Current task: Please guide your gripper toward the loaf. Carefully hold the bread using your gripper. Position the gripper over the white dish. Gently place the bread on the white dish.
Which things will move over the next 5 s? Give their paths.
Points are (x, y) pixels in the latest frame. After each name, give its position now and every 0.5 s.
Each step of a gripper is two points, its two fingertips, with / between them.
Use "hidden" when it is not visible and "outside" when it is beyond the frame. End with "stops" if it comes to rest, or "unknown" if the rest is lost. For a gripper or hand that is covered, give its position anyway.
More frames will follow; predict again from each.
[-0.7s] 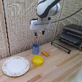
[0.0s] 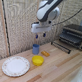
small golden bread loaf: (45, 54) (45, 54) (45, 54) (45, 54) (45, 54) (46, 54) (46, 54) (46, 54) (48, 46) (48, 38) (44, 35)
gripper: (44, 36)/(37, 37) (47, 40)/(41, 41) (49, 43)/(43, 45) (49, 47)/(44, 49) (50, 50)/(44, 52) (49, 53)/(44, 55) (49, 53)/(44, 55) (49, 53)/(45, 55) (50, 47)/(47, 48) (51, 37)/(47, 38) (46, 34)/(42, 35)

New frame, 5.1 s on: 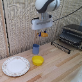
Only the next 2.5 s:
small golden bread loaf: (43, 35) (34, 38) (23, 47) (21, 53) (19, 59) (17, 63)
gripper: (45, 34)/(41, 35) (36, 38)/(32, 39) (26, 45)/(21, 46) (21, 54)/(15, 55) (20, 58)/(15, 60) (18, 63)/(13, 65)

